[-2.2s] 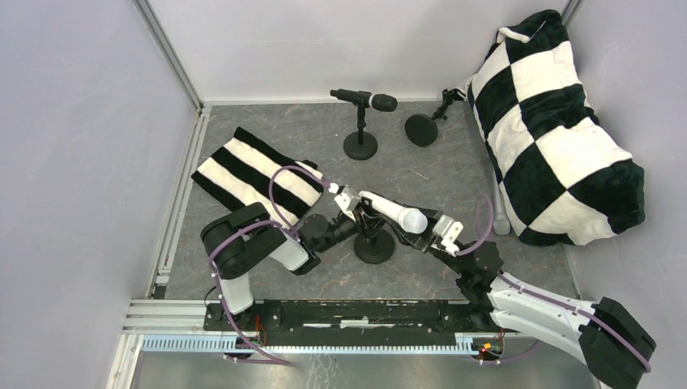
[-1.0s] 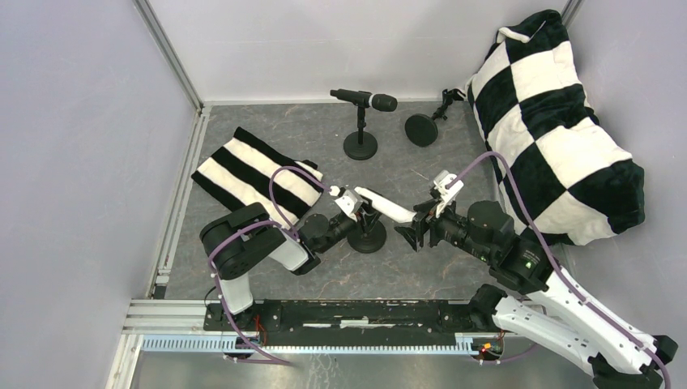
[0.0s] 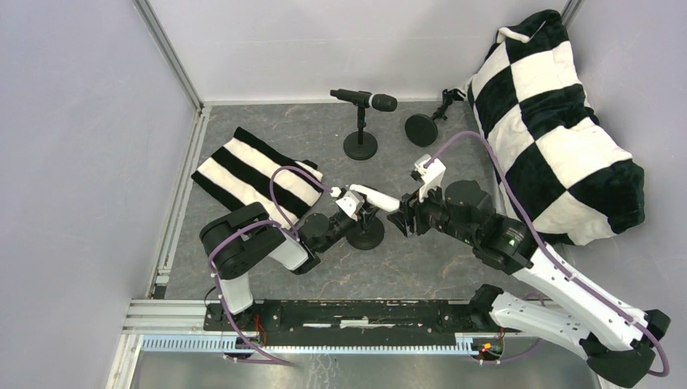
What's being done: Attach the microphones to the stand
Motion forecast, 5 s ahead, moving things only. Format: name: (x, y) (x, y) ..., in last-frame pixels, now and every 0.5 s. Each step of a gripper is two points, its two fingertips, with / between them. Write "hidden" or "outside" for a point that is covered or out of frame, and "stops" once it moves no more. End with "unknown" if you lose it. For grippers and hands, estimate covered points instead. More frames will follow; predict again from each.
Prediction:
white microphone: (383, 202) (373, 196) (366, 193) (368, 195) (371, 197) (366, 176) (345, 136) stops
black round-base microphone stand: (364, 222) (363, 220) (363, 220) (365, 223) (367, 226) (362, 207) (347, 168) stops
robot's left gripper: (378, 199)/(384, 204) (376, 197)/(382, 202) (375, 197)/(381, 202) (375, 197)/(381, 202) (382, 202)/(388, 208) (371, 179)/(378, 183) (353, 139)/(359, 142) (337, 144)/(361, 155) (331, 154)/(357, 165) (299, 187)/(326, 190) (282, 209)/(311, 214)
robot's right gripper: (389, 213)/(403, 202) (377, 206)/(391, 194) (369, 201)/(382, 190) (364, 199)/(377, 188) (382, 195)/(402, 177) (418, 206)/(441, 186) (418, 211)/(442, 193) (421, 208)/(447, 193) (431, 194)/(460, 185) (413, 172)/(441, 164) (441, 138)/(464, 144)

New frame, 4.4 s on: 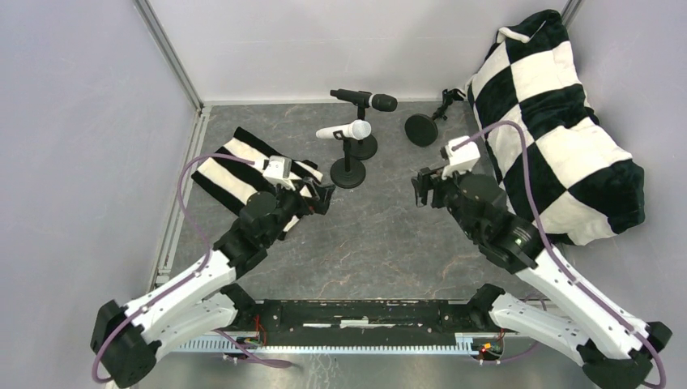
black round-base microphone stand: (429, 120) (429, 120) (429, 120) (429, 120) (427, 122) (423, 131) (420, 151) (418, 181) (384, 209) (369, 207) (363, 212)
robot's left gripper: (306, 180)/(332, 184) (284, 204)/(313, 209) (280, 210)/(309, 218) (282, 209)/(311, 218) (282, 209)/(311, 218) (283, 210)/(311, 218) (280, 208)/(309, 217) (294, 194)/(318, 208) (328, 180)/(344, 203) (346, 158)/(358, 188) (360, 161)/(364, 184)
robot's right gripper: (415, 176)/(444, 168) (438, 145)/(463, 148) (439, 112)/(456, 124) (441, 95)/(453, 109) (426, 108)/(436, 120) (417, 114)/(419, 117) (424, 132)/(427, 133) (413, 172)/(417, 171) (368, 195)/(371, 192) (354, 195)/(354, 191) (346, 206)/(346, 202)

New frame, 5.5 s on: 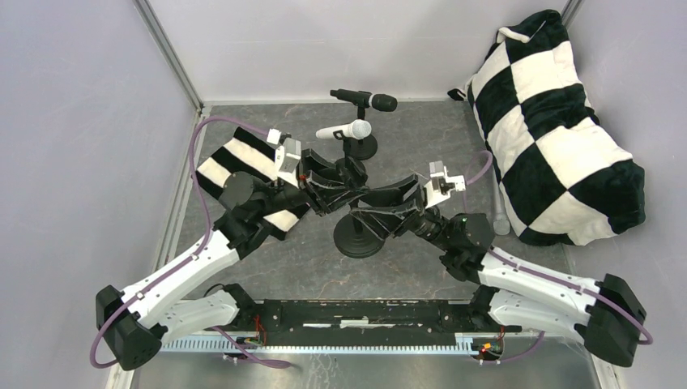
black round-base microphone stand: (355, 211) (341, 218) (344, 214) (347, 211) (349, 208) (347, 210) stops
silver microphone: (499, 204) (499, 204) (499, 204) (499, 204) (499, 204) (499, 204) (499, 204) (499, 204) (498, 203) (478, 198) (468, 200)
robot's left gripper: (368, 176)/(369, 186) (353, 179)/(359, 185) (354, 187)/(360, 192) (356, 180)/(363, 184) (352, 177)/(358, 182) (327, 177)/(352, 193) (309, 195)/(333, 206) (297, 203)/(322, 212) (294, 204)/(319, 213) stops
robot's right gripper: (353, 207)/(356, 191) (392, 189)/(410, 179) (417, 215)/(439, 208) (424, 219)/(446, 213) (426, 214)/(449, 209) (436, 202)/(459, 199) (467, 198)/(492, 199) (490, 198)/(514, 201) (487, 199)/(507, 203) (471, 197)/(481, 198) (457, 200)/(473, 200)

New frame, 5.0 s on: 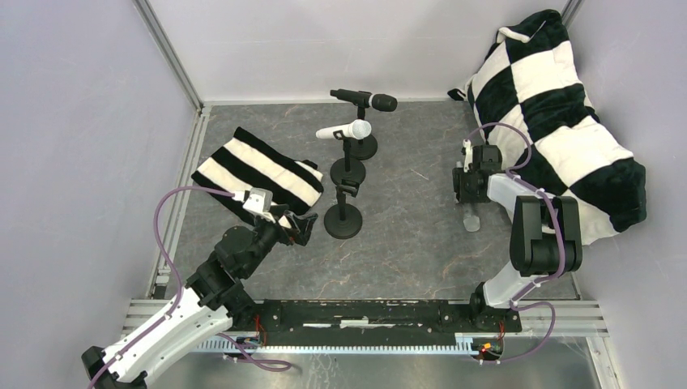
silver microphone: (467, 200) (461, 195) (446, 172) (411, 183) (377, 193) (362, 194) (363, 190) (362, 188) (361, 189) (351, 180) (339, 171)
robot's left gripper: (289, 205)/(315, 213) (285, 202)/(311, 209) (276, 186)/(304, 195) (280, 164)/(305, 179) (296, 171)/(320, 190) (316, 190)/(336, 213) (323, 196)/(339, 217) (329, 202)/(340, 218) (332, 210)/(337, 219) (327, 202)/(334, 211) (320, 193)/(328, 201)
robot's right gripper: (456, 200)/(473, 200) (456, 202)/(466, 202) (435, 158)/(445, 152) (369, 191)/(374, 178) (344, 202)/(345, 191) (347, 197)/(346, 190) (347, 195)/(344, 189) (344, 192)/(341, 187) (345, 195)/(340, 187) (366, 198)/(366, 188) (379, 196)/(397, 173)

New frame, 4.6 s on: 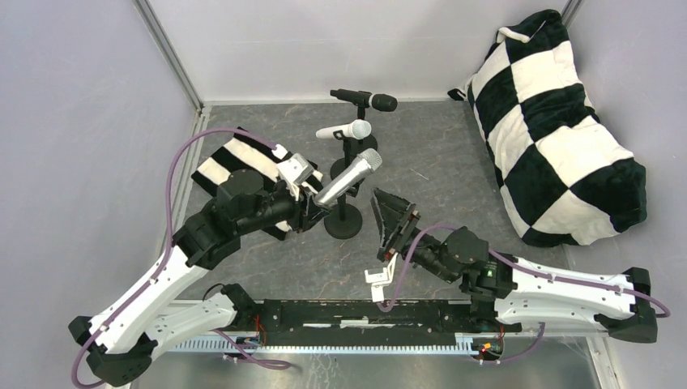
silver microphone: (349, 178) (337, 170) (338, 158) (335, 158) (346, 152) (356, 150) (360, 155) (374, 161) (400, 169) (427, 177) (441, 183)
robot's left gripper: (325, 200)/(332, 209) (319, 193)/(327, 201) (319, 187)/(327, 195) (320, 185)/(328, 193) (332, 177)/(339, 186) (341, 176)/(348, 185) (344, 180)/(351, 190) (339, 177)/(353, 197) (322, 183)/(345, 203) (324, 192)/(349, 212) (326, 186)/(350, 204)
robot's right gripper: (370, 199)/(371, 189) (381, 193)/(402, 170) (391, 155)/(415, 139) (387, 157)/(402, 145) (392, 152)/(398, 142) (355, 163)/(363, 156) (347, 157)/(352, 151) (359, 156)/(362, 152) (411, 157)/(417, 153) (436, 168)/(445, 164) (431, 176)/(441, 172)

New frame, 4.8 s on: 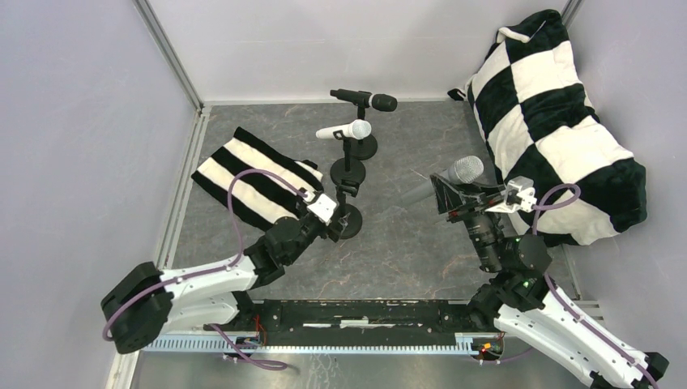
black round-base microphone stand: (343, 212) (343, 212) (345, 213) (350, 217) (353, 218) (356, 218) (359, 219) (363, 223) (367, 227) (370, 231) (372, 232)
silver microphone: (442, 182) (439, 184) (436, 187) (432, 191) (430, 192) (429, 192) (428, 192) (427, 193) (427, 194) (425, 195) (420, 195)
robot's left gripper: (324, 192)/(348, 211) (333, 181)/(352, 196) (342, 182)/(352, 188) (352, 189)/(360, 195) (351, 188)/(368, 203) (352, 184)/(369, 198) (361, 190)/(368, 196) (366, 193)/(372, 199) (367, 195)/(373, 201) (371, 199)/(377, 205) (375, 203)/(380, 209)
robot's right gripper: (433, 173)/(444, 169) (430, 177)/(441, 173) (425, 178)/(436, 174) (419, 183)/(430, 179) (422, 183)/(432, 178) (421, 184)/(431, 179) (420, 185)/(429, 180) (424, 188)/(433, 182) (428, 190)/(435, 182) (416, 189)/(424, 181) (410, 188)/(418, 179)

